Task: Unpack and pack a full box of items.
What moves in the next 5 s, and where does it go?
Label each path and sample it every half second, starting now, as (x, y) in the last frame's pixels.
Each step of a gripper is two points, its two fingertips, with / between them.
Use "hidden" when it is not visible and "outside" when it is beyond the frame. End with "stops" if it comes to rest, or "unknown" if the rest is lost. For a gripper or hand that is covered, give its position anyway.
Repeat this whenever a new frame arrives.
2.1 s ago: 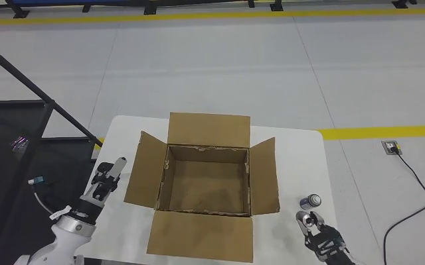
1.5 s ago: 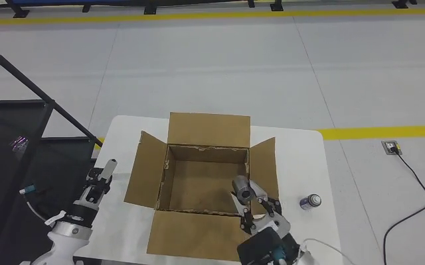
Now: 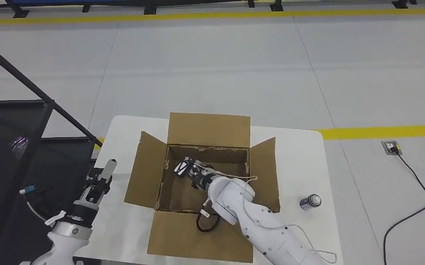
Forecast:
purple can with silver top: (310, 202) (310, 202) (310, 202) hidden hidden hidden (310, 202) (311, 198) (303, 171) (260, 146) (214, 156)
robot's right gripper: (191, 172)/(195, 167) (192, 178)/(196, 172) (183, 192)/(205, 163) (184, 192)/(212, 160) (245, 168)/(296, 154) (293, 188)/(344, 185) (292, 202)/(333, 201) (299, 198)/(322, 198) (324, 169)/(337, 169) (226, 143)/(237, 137) (206, 169)/(212, 162)

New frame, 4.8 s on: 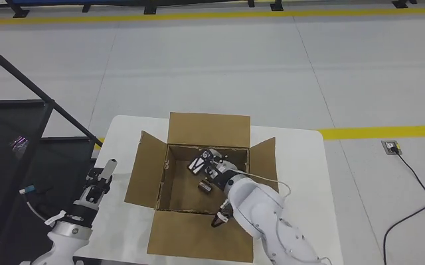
purple can with silver top: (214, 156) hidden hidden hidden hidden hidden (213, 176) stops
clear tape strip: (134, 177) (134, 177) (134, 177) (134, 177) (137, 177) (139, 177) (142, 177) stops
robot's left gripper: (102, 170)/(114, 161) (102, 170)/(114, 161) (102, 170)/(114, 161) (90, 172)/(109, 161) (122, 178)/(147, 176) (144, 186)/(168, 190) (164, 189)/(190, 195) (171, 189)/(197, 192) (140, 182)/(160, 178) (127, 223)/(140, 222) (150, 241)/(156, 237)
robot's right gripper: (203, 162)/(210, 155) (208, 172)/(214, 166) (202, 180)/(217, 164) (192, 179)/(225, 149) (197, 171)/(236, 143) (241, 170)/(280, 146) (269, 183)/(291, 168) (250, 206)/(254, 174) (207, 203)/(219, 178) (205, 198)/(218, 174) (213, 173)/(232, 153)

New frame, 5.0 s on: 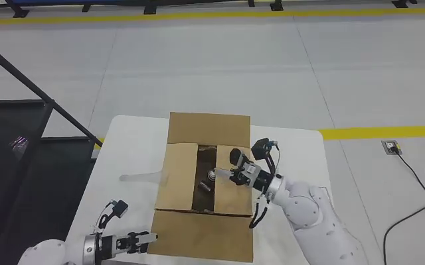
robot's left gripper: (150, 241)/(156, 237) (159, 240)/(160, 237) (158, 233)/(155, 232) (160, 225)/(151, 216) (160, 212)/(154, 200) (166, 198)/(167, 185) (174, 197)/(179, 184) (176, 193)/(183, 181) (184, 194)/(195, 184) (154, 176)/(157, 163) (129, 174)/(127, 157)
robot's right gripper: (213, 173)/(232, 153) (227, 152)/(248, 143) (241, 127)/(260, 131) (243, 126)/(248, 131) (255, 134)/(247, 134) (255, 158)/(246, 145) (250, 154)/(244, 155) (240, 155)/(237, 166) (233, 167)/(232, 182) (232, 171)/(232, 185) (232, 171)/(232, 185)

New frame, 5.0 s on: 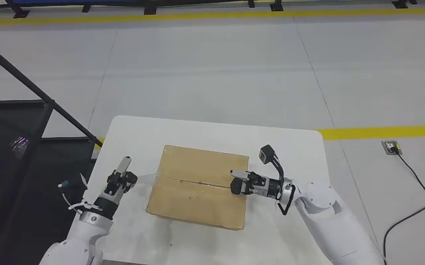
clear tape strip: (136, 178) (129, 175) (122, 172) (115, 168) (120, 150) (134, 146) (172, 150) (190, 170) stops
robot's left gripper: (129, 174)/(127, 157) (137, 192)/(124, 169) (143, 175)/(130, 153) (127, 164)/(115, 148) (126, 155)/(119, 142) (138, 158)/(137, 150) (153, 162)/(159, 156) (161, 167)/(167, 164) (135, 164)/(121, 158) (141, 162)/(134, 146) (164, 168)/(168, 154)
robot's right gripper: (232, 171)/(232, 185) (232, 171)/(232, 185) (232, 171)/(232, 185) (232, 171)/(232, 185) (232, 171)/(232, 185) (234, 172)/(234, 187) (235, 174)/(234, 188) (241, 170)/(236, 183) (239, 168)/(234, 178) (248, 191)/(236, 190) (246, 187)/(236, 191)

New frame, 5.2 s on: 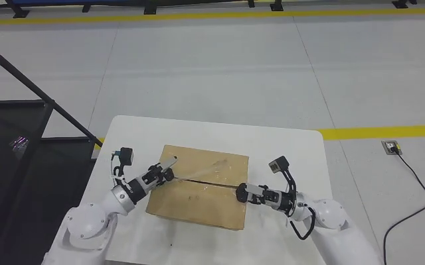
robot's left gripper: (169, 170)/(175, 157) (181, 174)/(190, 162) (192, 172)/(204, 160) (200, 172)/(214, 160) (184, 170)/(188, 160) (172, 171)/(171, 161) (170, 173)/(167, 162) (169, 176)/(166, 165) (166, 177)/(163, 167) (162, 177)/(156, 166) (159, 177)/(151, 166)
robot's right gripper: (247, 187)/(237, 191) (249, 184)/(238, 190) (253, 184)/(241, 190) (255, 183)/(242, 189) (233, 172)/(237, 180) (223, 173)/(235, 181) (214, 167)/(226, 175) (226, 158)/(238, 164) (221, 157)/(238, 161) (214, 161)/(234, 157) (215, 176)/(230, 169)

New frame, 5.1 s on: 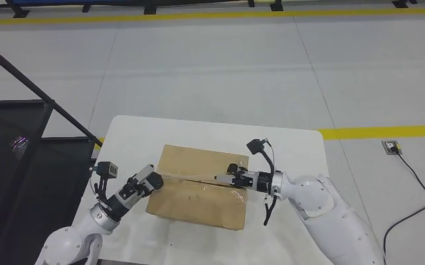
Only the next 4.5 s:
brown cardboard box: (199, 187) (199, 187) (199, 187) (199, 187) (199, 187) (199, 187) (202, 187) (207, 188) (211, 189) (211, 189)
clear tape strip: (193, 177) (193, 180) (193, 181) (193, 181) (193, 181) (193, 181) (195, 181) (201, 182) (205, 182) (205, 182)
robot's left gripper: (159, 176)/(150, 166) (148, 169)/(134, 155) (165, 171)/(159, 157) (170, 174)/(168, 160) (174, 175)/(174, 161) (134, 168)/(120, 152) (149, 176)/(141, 158) (158, 179)/(151, 161) (163, 180)/(155, 161) (160, 179)/(152, 160)
robot's right gripper: (216, 178)/(229, 170) (215, 182)/(225, 171) (222, 186)/(226, 175) (212, 184)/(218, 185) (205, 178)/(216, 183) (201, 174)/(214, 181) (194, 174)/(207, 181) (181, 174)/(195, 182) (163, 172)/(175, 182) (156, 170)/(169, 182)

